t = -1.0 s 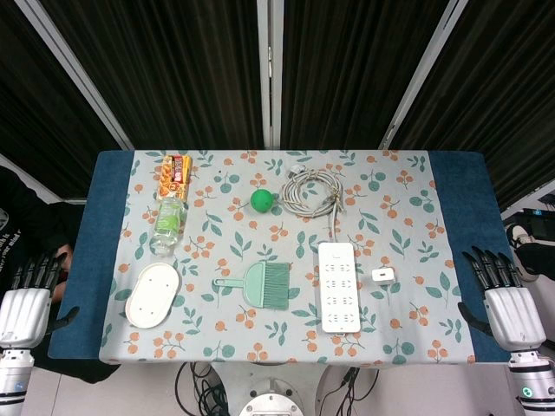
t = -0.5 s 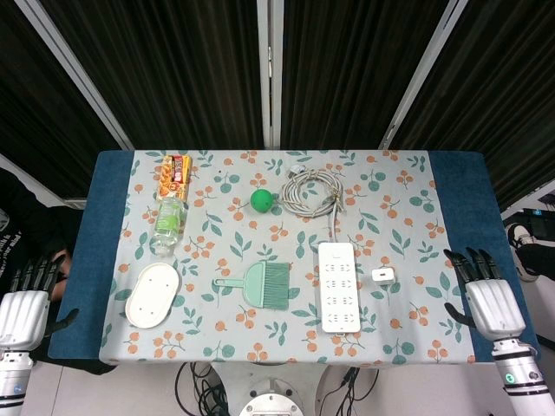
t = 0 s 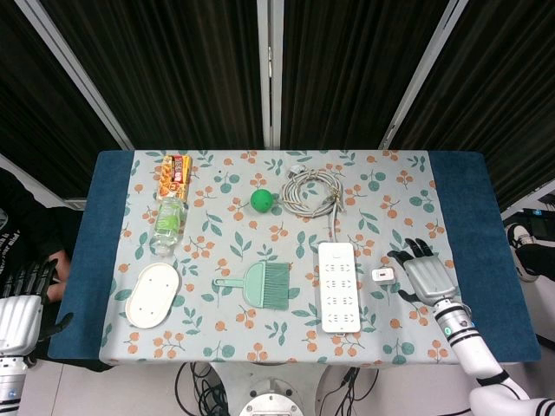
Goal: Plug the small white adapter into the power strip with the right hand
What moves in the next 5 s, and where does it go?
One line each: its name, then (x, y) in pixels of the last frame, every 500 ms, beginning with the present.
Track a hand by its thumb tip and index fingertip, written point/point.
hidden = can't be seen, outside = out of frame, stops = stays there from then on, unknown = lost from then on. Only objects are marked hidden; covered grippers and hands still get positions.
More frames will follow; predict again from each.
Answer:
small white adapter: (383, 276) (383, 275) (378, 272) (360, 264) (344, 261) (344, 263) stops
right hand: (399, 291)/(388, 254) (387, 284)/(378, 263) (376, 280)/(369, 265) (356, 273)/(351, 257) (340, 270)/(336, 254) (340, 270)/(336, 256) (339, 270)/(335, 256) (341, 271)/(337, 256) (343, 274)/(339, 258) (348, 274)/(339, 251) (344, 274)/(334, 259)

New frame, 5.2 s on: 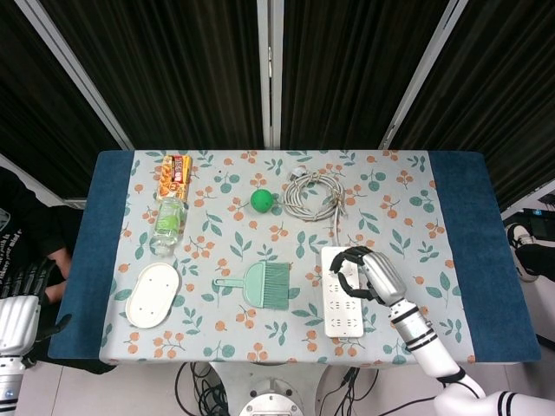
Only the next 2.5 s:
right hand: (339, 274)/(331, 270) (321, 273)/(315, 272) (322, 272)/(316, 269) (327, 270)/(321, 268) (351, 269)/(346, 267) (425, 287)/(427, 248)

